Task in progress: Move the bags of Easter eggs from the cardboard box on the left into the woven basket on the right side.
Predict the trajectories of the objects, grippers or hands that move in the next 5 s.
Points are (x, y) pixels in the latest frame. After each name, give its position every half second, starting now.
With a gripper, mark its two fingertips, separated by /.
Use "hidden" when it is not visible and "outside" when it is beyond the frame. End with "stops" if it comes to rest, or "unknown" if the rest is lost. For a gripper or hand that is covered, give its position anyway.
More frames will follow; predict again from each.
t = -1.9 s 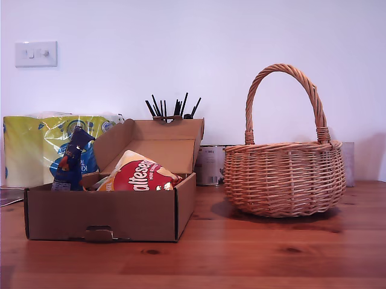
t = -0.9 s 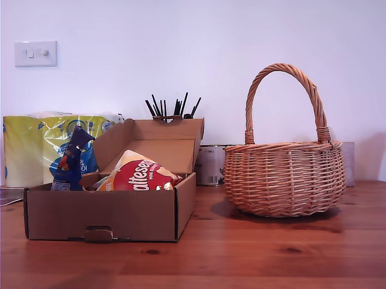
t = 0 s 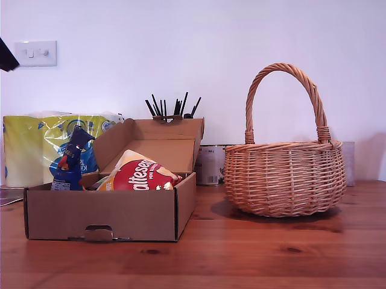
blue Terry's chocolate egg bag: (71, 170) (71, 170) (71, 170) (71, 170) (71, 169) (74, 158) (97, 110) (134, 92) (204, 72) (222, 81) (239, 90)
left gripper: (9, 70)/(17, 66) (58, 94)/(71, 89) (59, 125)/(108, 116) (46, 169)/(101, 160) (59, 164)/(85, 166) (66, 143)/(80, 150) (90, 87)/(102, 93) (125, 67)/(136, 70) (191, 45)/(200, 43) (210, 53)/(218, 51) (228, 61)/(236, 59)

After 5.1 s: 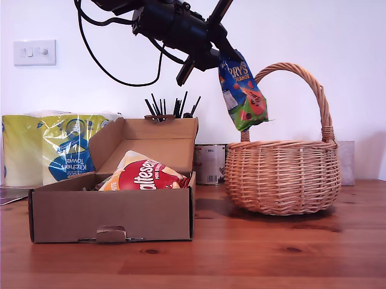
blue Terry's chocolate egg bag: (242, 92) (270, 118) (258, 129) (254, 151) (252, 160) (252, 160) (252, 160) (252, 160) (252, 160) (253, 160) (256, 158)
left gripper: (232, 63)/(240, 60) (257, 90)/(267, 89) (251, 95)/(268, 92) (242, 104)/(251, 101) (194, 101)/(198, 98) (140, 116)/(144, 114) (151, 140)/(155, 138) (155, 147)/(159, 145) (159, 144)/(163, 142) (162, 143)/(165, 140) (163, 142)/(167, 139)
right gripper: outside outside outside outside outside outside outside outside (302, 92)/(309, 92) (279, 136)/(281, 131) (282, 166)/(281, 156)

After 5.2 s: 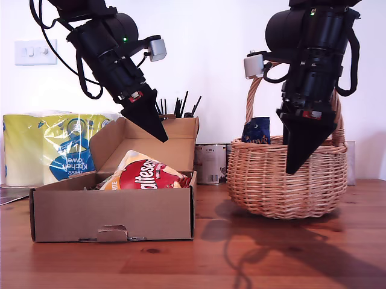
blue Terry's chocolate egg bag: (258, 157) (262, 158) (265, 160) stops
red and cream Maltesers bag: (144, 182) (144, 182) (144, 182) (144, 182) (144, 182) (144, 184) (143, 189) (143, 194) (144, 197) (140, 143) (195, 86)
white and green chocolate egg bag: (111, 194) (111, 194) (111, 194) (111, 194) (111, 194) (111, 194) (110, 195) (108, 197) (106, 200) stops
open cardboard box: (117, 186) (117, 186) (117, 186) (117, 186) (117, 186) (117, 186) (117, 186) (117, 189) (116, 196) (113, 196) (112, 196)
woven wicker basket: (288, 163) (296, 165) (305, 167) stops
left gripper: (163, 142)/(167, 139) (167, 141)/(170, 138) (170, 140)/(174, 137) (168, 140)/(172, 138) (161, 144)/(165, 142) (153, 153)/(157, 151) (152, 180)/(154, 172) (153, 198)/(154, 189) (154, 202)/(156, 196) (151, 135)/(152, 130) (200, 75)/(201, 70)
right gripper: (290, 173)/(289, 163) (305, 161)/(303, 154) (320, 148)/(318, 142) (321, 76)/(327, 78) (340, 49)/(345, 52) (366, 37)/(369, 41) outside outside outside outside outside

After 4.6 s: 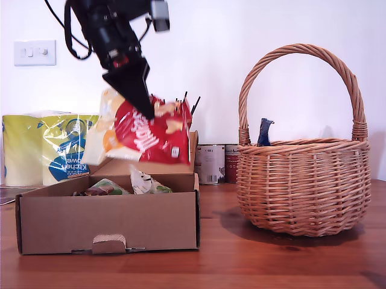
red and cream Maltesers bag: (139, 129) (209, 75) (265, 91) (279, 107) (283, 141) (286, 172) stops
left gripper: (151, 119)/(152, 114) (212, 64)/(213, 59) (257, 82)/(262, 79) (261, 100)/(270, 100) (267, 104)/(281, 100) (274, 106)/(289, 99) (261, 113)/(268, 110) (201, 108)/(206, 106) (149, 105)/(154, 103) (120, 116)/(136, 109) (117, 138)/(153, 124)

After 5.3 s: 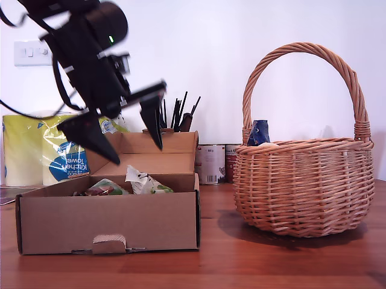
white and green chocolate egg bag: (154, 198) (155, 199) (157, 200) (162, 195) (162, 154) (155, 101) (155, 34) (220, 45) (269, 70) (287, 100) (307, 100)
left gripper: (118, 163)/(161, 150) (130, 182)/(171, 173) (141, 201)/(181, 196) (156, 197)/(175, 196) (158, 158)/(170, 160) (154, 103)/(163, 104) (157, 32)/(165, 32) (219, 46)/(228, 44) (261, 72)/(274, 68) (277, 99)/(292, 96) (293, 99)/(309, 95)

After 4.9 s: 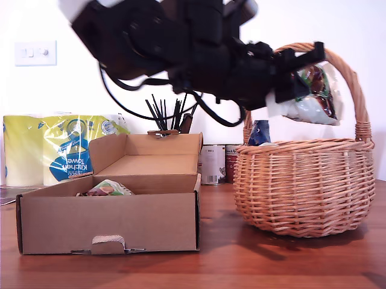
white and green chocolate egg bag: (306, 95) (309, 119) (306, 144) (311, 160) stops
left gripper: (293, 94)/(308, 90) (294, 117)/(311, 113) (282, 130)/(321, 124) (275, 115)/(308, 110) (229, 92)/(236, 88) (162, 119)/(168, 115) (90, 128)/(118, 130) (98, 136)/(127, 143) (104, 173)/(128, 184) (106, 187)/(123, 196) (107, 202)/(117, 208)

